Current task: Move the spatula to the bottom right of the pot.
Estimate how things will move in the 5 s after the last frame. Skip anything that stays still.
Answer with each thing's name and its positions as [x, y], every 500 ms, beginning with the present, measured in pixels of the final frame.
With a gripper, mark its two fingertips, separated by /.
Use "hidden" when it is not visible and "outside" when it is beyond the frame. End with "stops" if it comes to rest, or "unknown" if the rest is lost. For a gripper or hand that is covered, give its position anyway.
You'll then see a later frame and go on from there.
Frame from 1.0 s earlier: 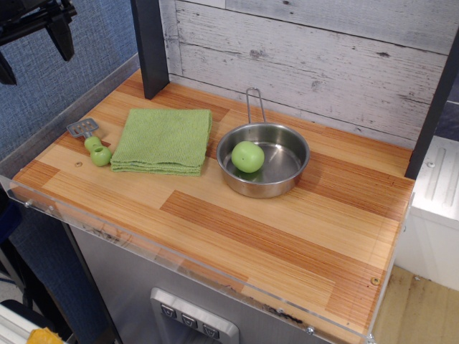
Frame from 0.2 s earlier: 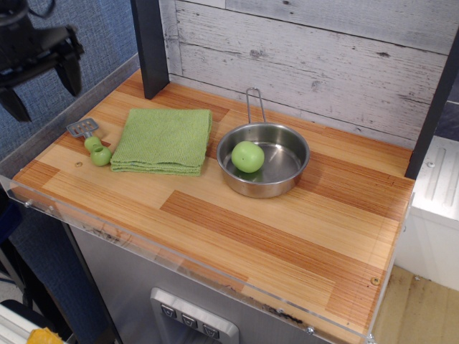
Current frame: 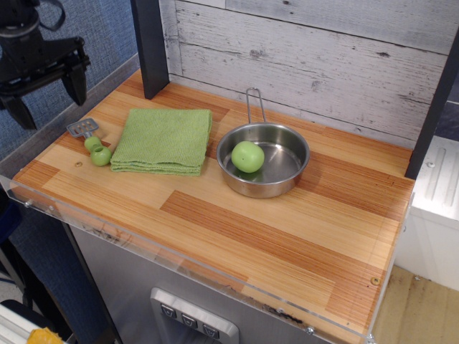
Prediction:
spatula with green handle: [90, 141] [90, 141] [90, 141] [93, 139] [88, 141] [81, 123] [75, 87] [106, 68] [180, 83] [236, 146] [281, 199]
black robot gripper: [32, 129]/[81, 105] [51, 146]/[97, 125] [75, 158]/[120, 140] [81, 148]/[117, 134] [75, 149]/[108, 136] [67, 132]/[101, 118] [61, 97]/[98, 81] [90, 78]/[134, 62] [161, 91]/[212, 76] [217, 149]/[270, 143] [262, 198]/[315, 199]

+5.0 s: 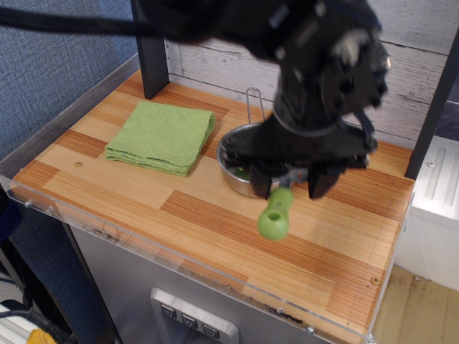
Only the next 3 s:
spatula with green handle: [281, 199] [290, 218] [298, 237] [301, 233] [303, 229] stops
black robot gripper: [262, 198]/[315, 199] [272, 218]/[320, 220] [283, 238]/[326, 241] [274, 234]/[325, 236] [267, 230]/[324, 231] [237, 188]/[303, 184] [208, 146]/[282, 136]

